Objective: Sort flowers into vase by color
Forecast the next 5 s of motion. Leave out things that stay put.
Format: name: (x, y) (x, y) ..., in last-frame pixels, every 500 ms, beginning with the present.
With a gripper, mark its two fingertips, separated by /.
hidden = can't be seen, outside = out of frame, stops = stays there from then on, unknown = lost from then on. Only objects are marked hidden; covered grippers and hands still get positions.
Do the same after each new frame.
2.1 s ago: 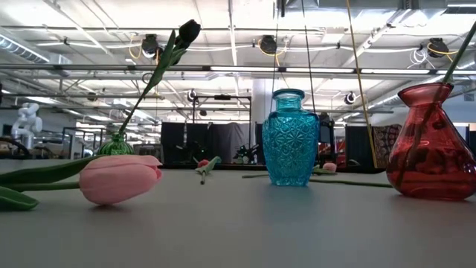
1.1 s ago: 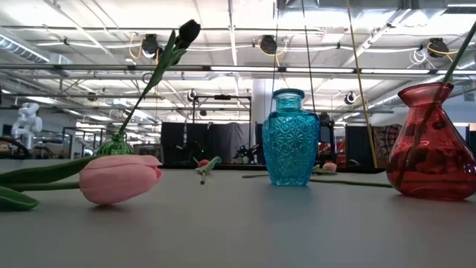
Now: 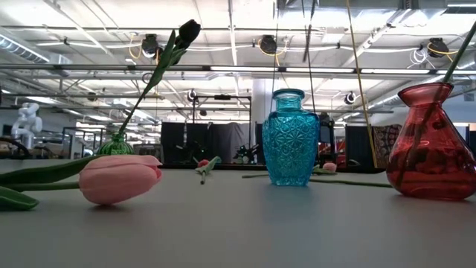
red tulip: (311, 25) (300, 35) (293, 44) (288, 56) (285, 62) (291, 64) (295, 69) stops
robot's right gripper: outside outside outside outside outside/(276, 12) outside/(290, 12) (303, 19)/(304, 42) (320, 31)/(318, 55) (369, 36)/(369, 62) (448, 68)/(451, 90) (446, 94)/(455, 112)

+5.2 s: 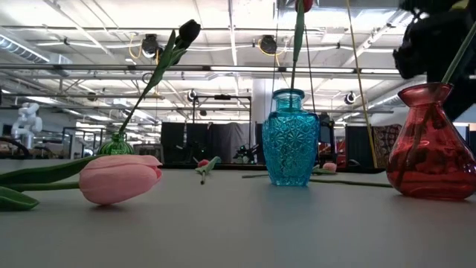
red tulip: (388, 184) (388, 184) (388, 184) (388, 184) (388, 184) (388, 184) (390, 182) (392, 179) (410, 157) (454, 96) hidden
robot's right gripper: (433, 115)/(447, 133) (440, 145)/(459, 162) (433, 167)/(457, 184) outside outside outside outside outside outside (454, 108)/(454, 108) (407, 28)/(407, 28)

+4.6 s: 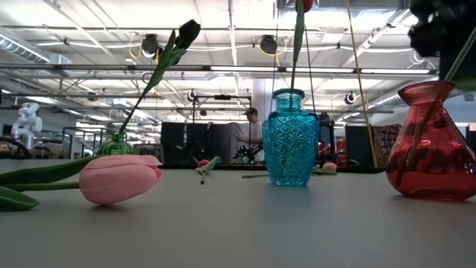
robot's right gripper: (445, 93)/(445, 93) (402, 15)/(402, 15) outside outside outside outside outside outside outside outside outside

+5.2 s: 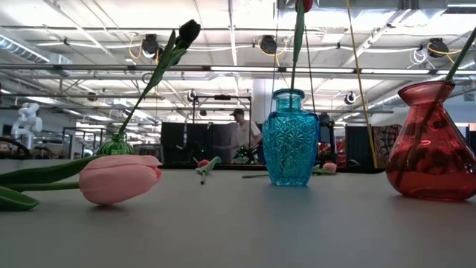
red tulip: hidden hidden hidden (272, 8) (283, 27) (290, 42) (284, 51) (282, 54) (286, 56) (283, 60) (275, 66)
robot's left gripper: outside outside outside outside outside outside (290, 0)/(290, 0) (288, 2)/outside outside (288, 11)/outside (256, 19)/(264, 4)

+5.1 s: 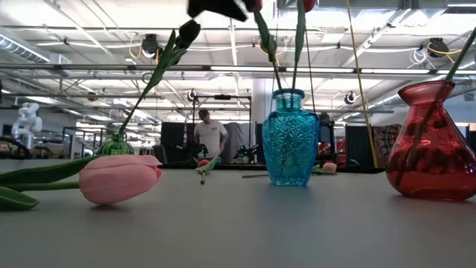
red tulip: (206, 168) (206, 168) (206, 168) (206, 168) (206, 168) (206, 168) (206, 168) (206, 168) (206, 168) (203, 169) (196, 170)
robot's left gripper: (243, 20)/(250, 5) (197, 57)/(210, 48) (196, 61)/(213, 51) (191, 91)/(214, 83) (170, 120)/(193, 117) (184, 151)/(207, 150) (191, 165)/(214, 164) (178, 170)/(201, 170) (184, 180)/(207, 180) (162, 181)/(183, 185) (142, 176)/(161, 183)

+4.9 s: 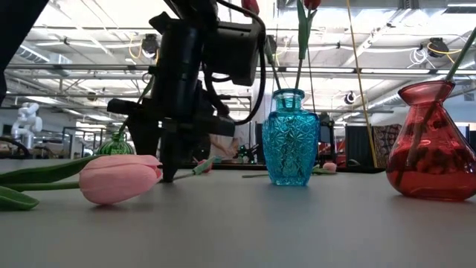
red tulip: (196, 170) (196, 170) (200, 170) (212, 170) (211, 153) (212, 135) (223, 121) (233, 114) (225, 107) (218, 101) (230, 95)
robot's left gripper: (138, 174)/(156, 182) (145, 179)/(165, 185) (154, 183)/(159, 184) (145, 175)/(145, 175) (160, 120)/(161, 120) (170, 82)/(170, 82) (199, 35)/(199, 35) (210, 21)/(210, 21) (220, 4)/(220, 4) outside outside

